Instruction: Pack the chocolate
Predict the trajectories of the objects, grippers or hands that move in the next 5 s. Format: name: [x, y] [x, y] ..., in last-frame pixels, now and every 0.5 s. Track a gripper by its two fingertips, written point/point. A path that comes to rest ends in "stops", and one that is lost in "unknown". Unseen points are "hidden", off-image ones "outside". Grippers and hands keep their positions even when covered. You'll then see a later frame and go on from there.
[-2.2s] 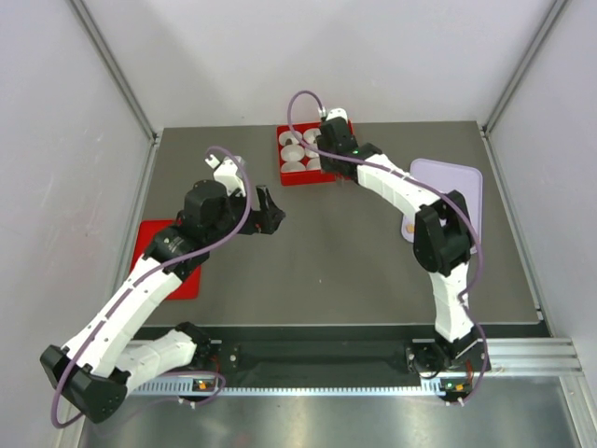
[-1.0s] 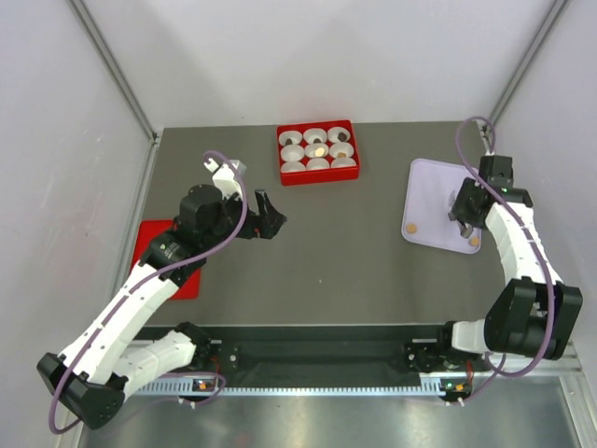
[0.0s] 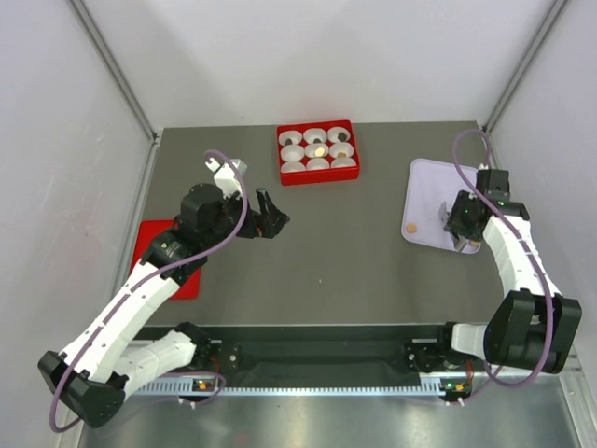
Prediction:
metal tongs: [452, 227] [452, 231] [439, 213] [396, 194] [349, 178] [314, 166] [351, 173] [387, 181] [416, 207] [423, 245] [422, 245]
dark square chocolate: hidden [447, 216] [431, 197] hidden hidden hidden hidden hidden [295, 156] stops
robot's right gripper: [448, 229]/[459, 234] [448, 235]/[456, 238] [437, 216]/[444, 219] [354, 167]/[360, 168] [309, 165]/[315, 164] [303, 168]/[310, 167] [303, 165]/[312, 163] [326, 158]/[335, 157] [415, 224]/[426, 226] [420, 253]/[432, 255] [419, 248]/[430, 250]

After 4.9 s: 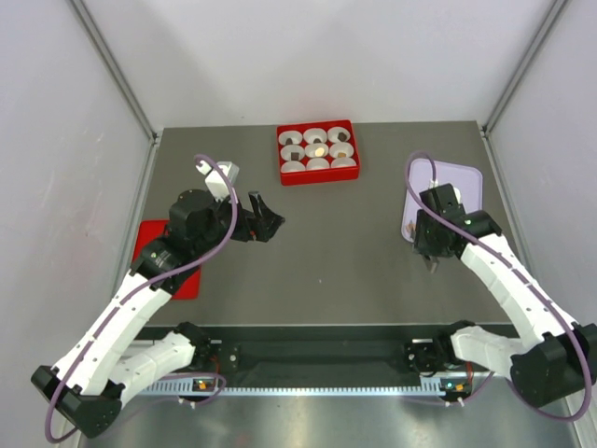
metal tongs: [423, 245] [421, 245] [422, 248] [421, 220] [408, 198] [367, 197] [338, 206] [333, 207] [330, 207] [332, 208] [336, 202]
square caramel chocolate: [410, 228] [410, 228] [413, 227] [385, 209] [354, 194] [328, 189] hidden hidden hidden hidden hidden
robot's right gripper: [419, 249]/[431, 251] [416, 249]/[428, 250] [418, 250]/[427, 252] [422, 240]/[430, 241] [401, 189]/[408, 190] [359, 199]/[367, 199] [331, 214]/[342, 213] [327, 210]/[338, 210] [326, 211]/[336, 211] [329, 213]/[337, 213] [331, 211]/[339, 210]

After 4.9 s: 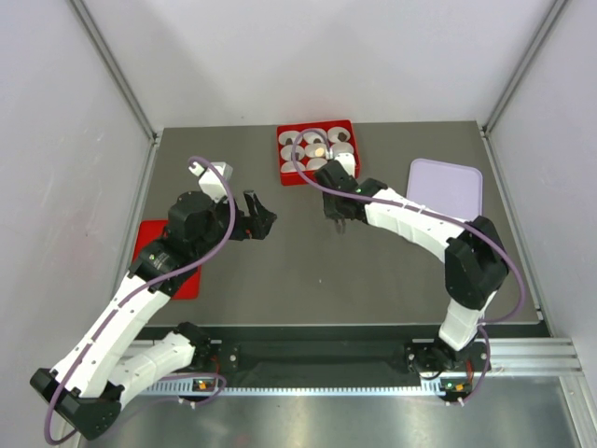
metal tongs: [336, 203] [337, 206] [339, 216] [338, 215] [333, 211] [314, 205] [308, 214] [304, 226] stops
square caramel chocolate: hidden hidden hidden hidden [311, 203] [287, 210] hidden hidden hidden hidden hidden
robot's left gripper: [244, 213]/[274, 215] [244, 213]/[274, 215] [244, 213]/[274, 215] [244, 213]/[275, 214] [245, 214]/[276, 214] [240, 209]/[272, 209] [226, 198]/[258, 197] stops
robot's right gripper: [330, 210]/[339, 210] [329, 212]/[339, 210] [335, 223]/[345, 221] [335, 224]/[343, 222] [331, 207]/[339, 206] [312, 206]/[321, 203] [294, 224]/[305, 219] [299, 233]/[308, 227] [301, 234]/[308, 229] [302, 232]/[308, 228] [303, 231]/[313, 225]

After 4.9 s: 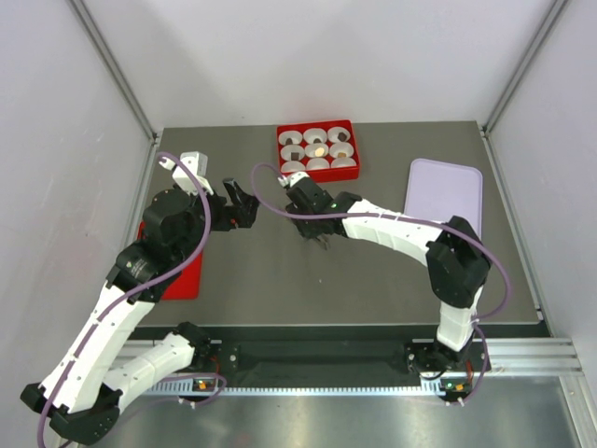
metal tongs: [306, 226] [311, 230] [310, 231] [310, 229] [310, 228] [309, 221] [314, 191] [315, 175] [312, 182] [323, 172] [401, 194]
square caramel chocolate: hidden [291, 212] [290, 212] [291, 211] [290, 210] [289, 202] hidden hidden [291, 166] [287, 169] [286, 169]
robot's left gripper: [226, 199]/[258, 198] [226, 199]/[259, 198] [226, 199]/[259, 198] [226, 199]/[259, 198] [226, 199]/[259, 198] [226, 199]/[259, 198] [225, 199]/[258, 197] [224, 198]/[257, 197] [223, 198]/[256, 196] [224, 197]/[258, 196] [237, 207]/[268, 207]
robot's right gripper: [303, 232]/[312, 226] [307, 236]/[315, 231] [307, 236]/[314, 232] [308, 235]/[314, 231] [308, 234]/[314, 230] [306, 227]/[312, 224] [312, 195]/[318, 192] [315, 180]/[321, 178] [311, 186]/[318, 184] [314, 182]/[322, 180] [408, 186]/[417, 187]

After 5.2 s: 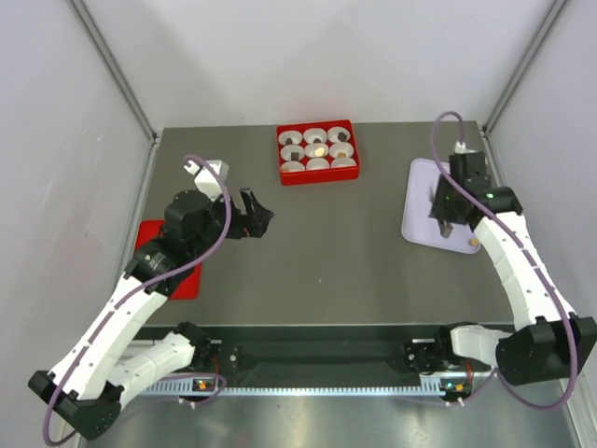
metal tongs: [441, 210] [473, 233] [479, 241] [477, 244] [475, 246] [472, 249] [474, 235] [421, 191] [360, 176] [330, 174] [331, 178]
round caramel chocolate: [474, 242] hidden hidden hidden hidden hidden hidden [410, 167] [350, 158] [318, 157] [320, 161]
robot's left gripper: [240, 211]/[271, 212] [250, 222]/[279, 223] [255, 227]/[283, 228] [254, 226]/[282, 228] [253, 226]/[281, 228] [251, 225]/[280, 227] [248, 217]/[278, 219] [246, 207]/[278, 208] [246, 200]/[279, 200] stops
robot's right gripper: [435, 211]/[445, 214] [468, 241]/[478, 246] [470, 245]/[480, 250] [469, 250]/[480, 256] [466, 250]/[476, 255] [464, 252]/[471, 256] [466, 239]/[473, 242] [421, 195]/[427, 196] [330, 170]/[336, 169] [327, 180]/[333, 179] [329, 185]/[336, 184]

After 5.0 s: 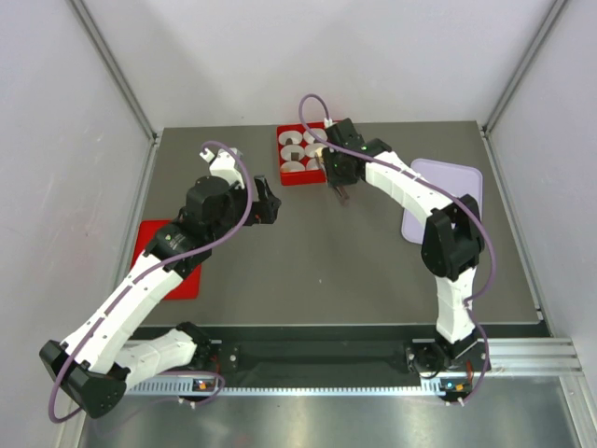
metal tongs: [331, 178] [331, 178] [346, 160] [370, 217] [355, 251] stops
red box lid: [166, 259] [166, 259] [166, 259] [166, 259] [166, 259] [166, 259] [166, 259] [166, 259] [186, 258] [220, 238] [242, 219]
robot's left gripper: [246, 201]/[279, 201] [246, 201]/[279, 201] [246, 195]/[279, 195] [258, 200]/[289, 199] [257, 212]/[286, 208] [244, 227]/[274, 222] [212, 239]/[241, 230] [193, 251]/[219, 242] [210, 254]/[218, 252] [249, 228]/[249, 228] [264, 209]/[264, 209]
robot's right gripper: [329, 185]/[336, 184] [328, 185]/[336, 183] [338, 166]/[347, 165] [365, 219]/[374, 219] [351, 257]/[363, 256] [343, 260]/[370, 257] [339, 230]/[371, 227] [344, 234]/[375, 231] [343, 233]/[374, 228] [329, 235]/[358, 229] [298, 234]/[319, 223]

